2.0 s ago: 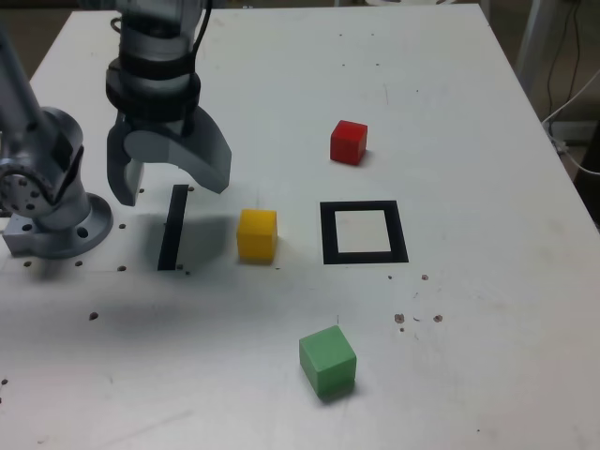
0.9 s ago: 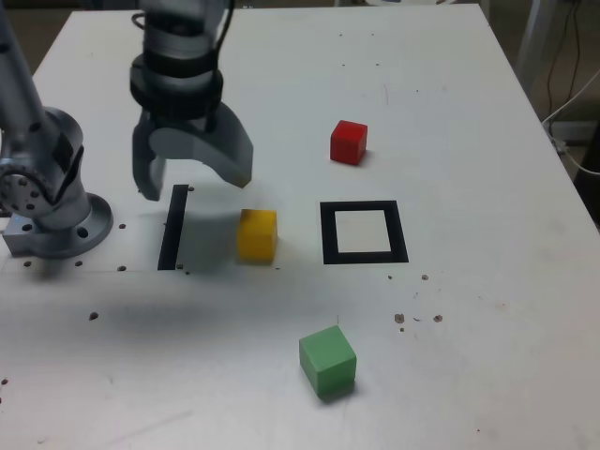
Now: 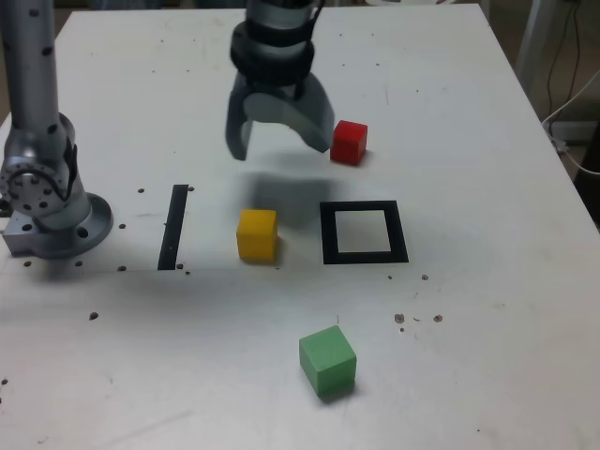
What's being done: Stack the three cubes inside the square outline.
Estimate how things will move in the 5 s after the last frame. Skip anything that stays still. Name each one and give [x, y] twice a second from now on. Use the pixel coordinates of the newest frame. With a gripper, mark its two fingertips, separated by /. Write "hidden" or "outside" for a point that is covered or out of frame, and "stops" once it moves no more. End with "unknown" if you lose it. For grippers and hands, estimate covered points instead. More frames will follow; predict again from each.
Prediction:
red cube: [349, 143] [349, 143] [348, 143] [346, 143] [341, 147] [335, 153] [337, 171] [349, 202] [359, 214] [365, 218] [365, 218]
gripper: [323, 163]/[250, 146] [361, 143]/[291, 124] [375, 154]/[316, 134] [341, 146]/[321, 139] [341, 147]/[321, 140] [343, 150]/[323, 143] [347, 179]/[324, 174] [361, 211]/[336, 208] [408, 225]/[340, 214] [413, 225]/[336, 212] [358, 169]/[280, 161]

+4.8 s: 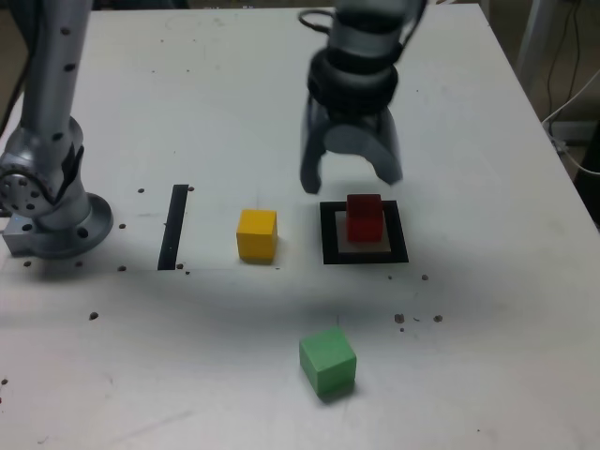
yellow cube: [257, 234] [257, 234] [257, 234] [257, 234] [253, 234] [272, 203] [335, 187] [357, 183] [364, 182] [364, 188] [365, 195]
gripper: [398, 190]/[319, 180] [309, 172]/[230, 162] [295, 214]/[219, 200] [257, 236]/[233, 230] [258, 236]/[236, 231] [272, 214]/[249, 209] [347, 183]/[323, 179] [376, 187]/[353, 184] [371, 183]/[348, 179] [396, 195]/[347, 187] [419, 202]/[342, 188]

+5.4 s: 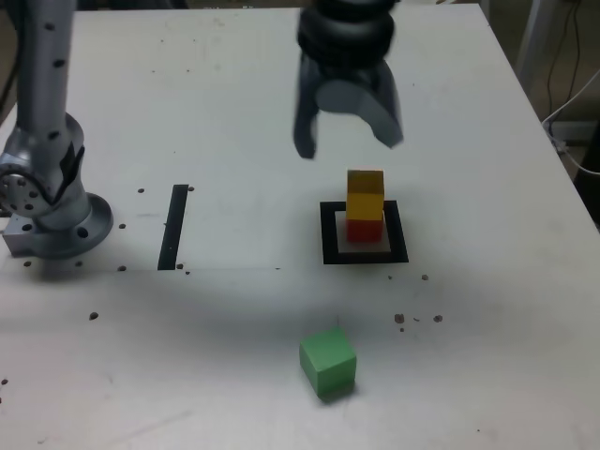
green cube: [328, 360] [328, 360] [328, 360] [328, 360] [328, 360] [328, 360] [327, 360] [320, 343] [318, 272] [342, 188] [362, 164]
gripper: [398, 151]/[314, 142] [382, 208]/[286, 198] [361, 270]/[263, 265] [356, 333]/[253, 327] [371, 386]/[279, 373] [322, 383]/[293, 377] [327, 382]/[298, 376] [323, 370]/[294, 363] [325, 285]/[296, 279] [352, 200]/[324, 196] [372, 179]/[345, 174]

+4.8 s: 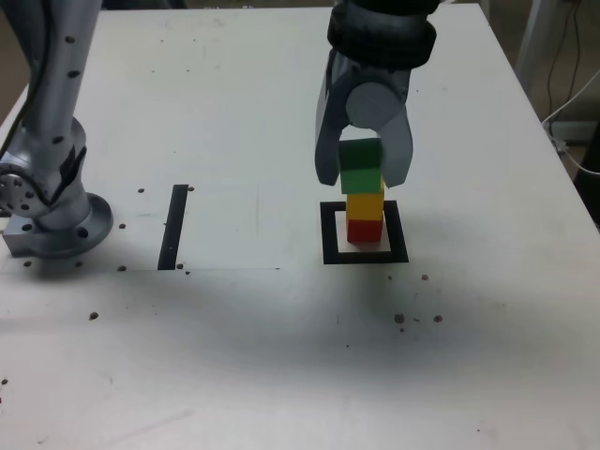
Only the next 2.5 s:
gripper: [369, 183]/[342, 178] [373, 175]/[347, 170] [397, 181]/[350, 173] [424, 187]/[342, 170] [408, 149]/[319, 135] [275, 142]/[186, 128]

